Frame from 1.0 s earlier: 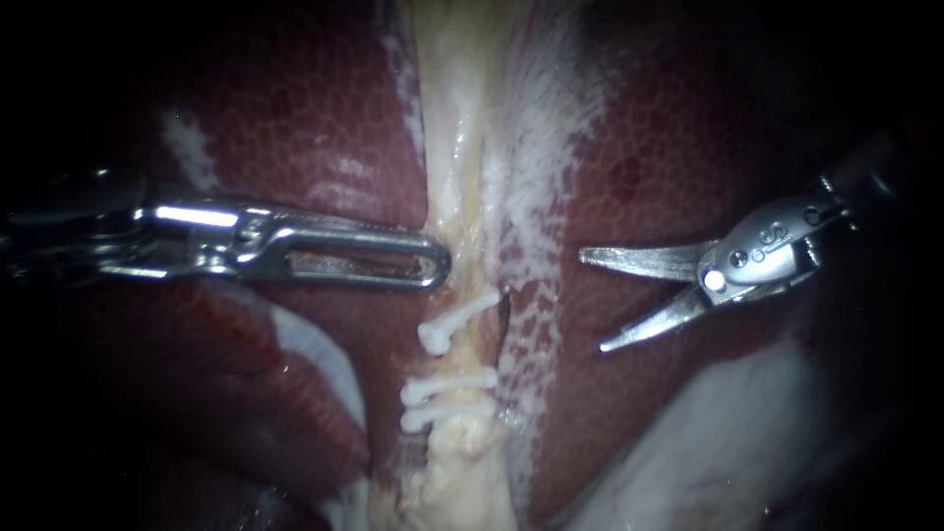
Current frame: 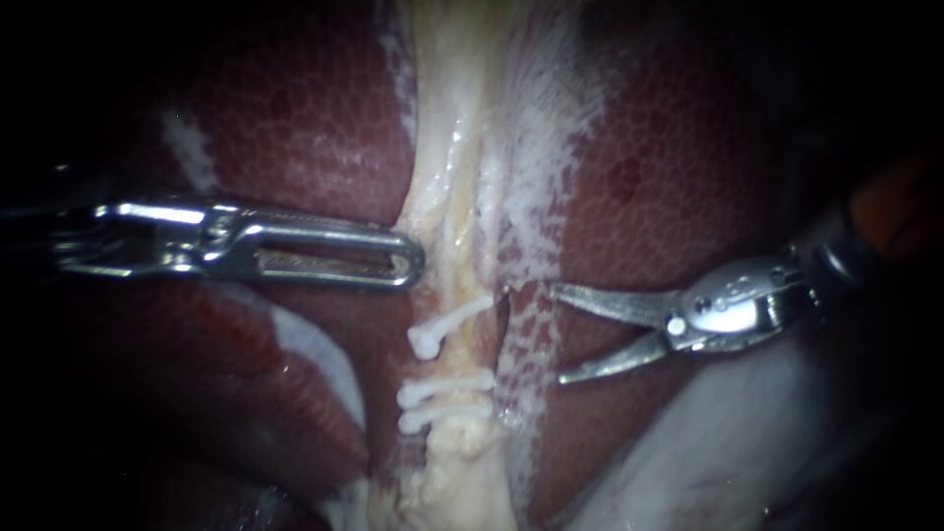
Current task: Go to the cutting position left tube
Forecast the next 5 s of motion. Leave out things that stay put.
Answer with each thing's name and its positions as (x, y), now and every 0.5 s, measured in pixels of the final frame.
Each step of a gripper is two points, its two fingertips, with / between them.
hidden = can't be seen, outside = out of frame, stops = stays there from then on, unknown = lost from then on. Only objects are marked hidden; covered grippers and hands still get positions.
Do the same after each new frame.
yellowish tissue tube with white clips: (457, 302) (437, 306) (425, 307) (421, 308) (419, 309) stops
left gripper: (423, 260)/(420, 264) (386, 250)/(383, 254) (370, 252)/(368, 254) (366, 255)/(363, 257) (365, 255)/(362, 257) (364, 255)/(361, 257) (362, 253)/(359, 254) (358, 249)/(355, 251) (356, 246)/(352, 247) stops
right gripper: (549, 291)/(559, 379) (506, 334)/(516, 420) (464, 337)/(478, 422) (442, 337)/(451, 419) (435, 346)/(421, 430) (420, 349)/(399, 426) (406, 350)/(388, 420) (397, 353)/(381, 418) (392, 356)/(377, 417) (395, 361)/(388, 417) (370, 372)/(385, 421)

